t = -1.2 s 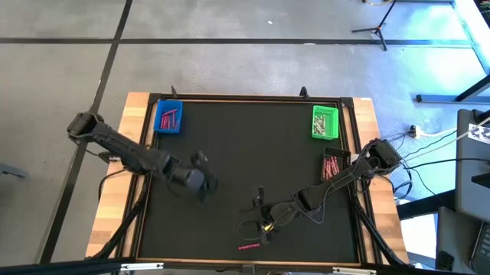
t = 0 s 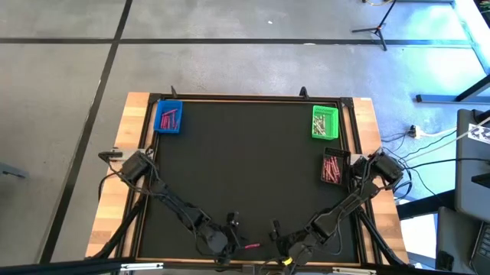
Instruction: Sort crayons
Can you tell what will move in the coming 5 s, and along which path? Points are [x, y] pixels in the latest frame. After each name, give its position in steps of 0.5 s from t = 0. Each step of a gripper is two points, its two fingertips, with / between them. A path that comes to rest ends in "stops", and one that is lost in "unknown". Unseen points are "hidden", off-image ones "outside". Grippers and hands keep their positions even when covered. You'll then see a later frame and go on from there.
pink crayon: [249, 246] [249, 246] [248, 244] [224, 205] [193, 157] [176, 133] [170, 115] hidden hidden [168, 127] [168, 127]
left gripper: [241, 251]/[244, 238] [245, 251]/[247, 241] [244, 245]/[245, 242] [221, 207]/[221, 204] [192, 160]/[189, 158] [176, 136]/[173, 133] [169, 119]/[166, 116] [174, 127]/[168, 122] [189, 139]/[183, 132] [215, 167]/[215, 164] [208, 167]/[208, 164]
right gripper: [260, 244]/[261, 246] [260, 244]/[261, 246] [260, 244]/[261, 246] [258, 242]/[259, 244] [256, 233]/[256, 235] [249, 214]/[249, 219] [241, 192]/[240, 204] [240, 192]/[238, 204] [241, 193]/[239, 204] [248, 192]/[247, 202] [260, 183]/[259, 189]

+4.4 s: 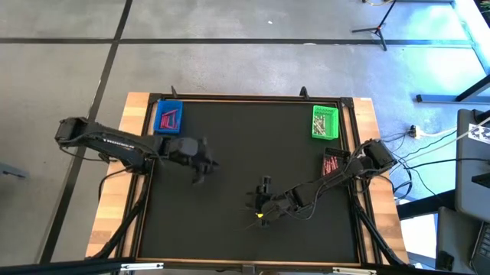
left gripper: [217, 167]/[217, 163] [209, 167]/[209, 164] [202, 167]/[202, 164] [200, 166]/[200, 163] [199, 164]/[199, 162] [198, 163]/[198, 161] [196, 160]/[196, 158] [193, 157]/[193, 155] stops
right gripper: [246, 193]/[244, 205] [258, 185]/[257, 192] [269, 176]/[269, 179] [280, 169]/[280, 171] [291, 162]/[291, 165] [302, 156]/[302, 158] stops

